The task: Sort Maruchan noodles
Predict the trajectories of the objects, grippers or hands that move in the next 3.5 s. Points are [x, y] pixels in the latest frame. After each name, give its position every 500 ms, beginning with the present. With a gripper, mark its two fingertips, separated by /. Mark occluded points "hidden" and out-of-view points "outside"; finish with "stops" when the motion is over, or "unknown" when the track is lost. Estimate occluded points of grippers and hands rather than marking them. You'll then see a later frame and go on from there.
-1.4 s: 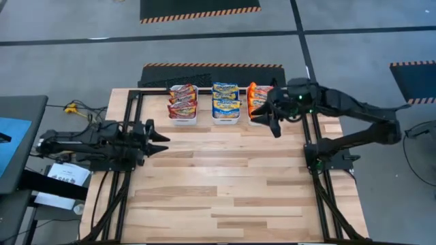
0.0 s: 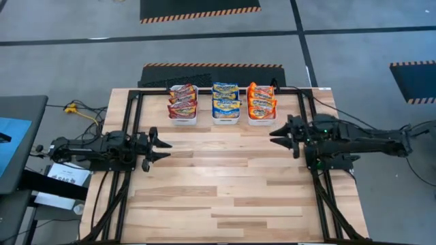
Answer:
robot's right gripper: [269, 139]/[269, 133] [277, 144]/[276, 138] [273, 144]/[273, 139] stops

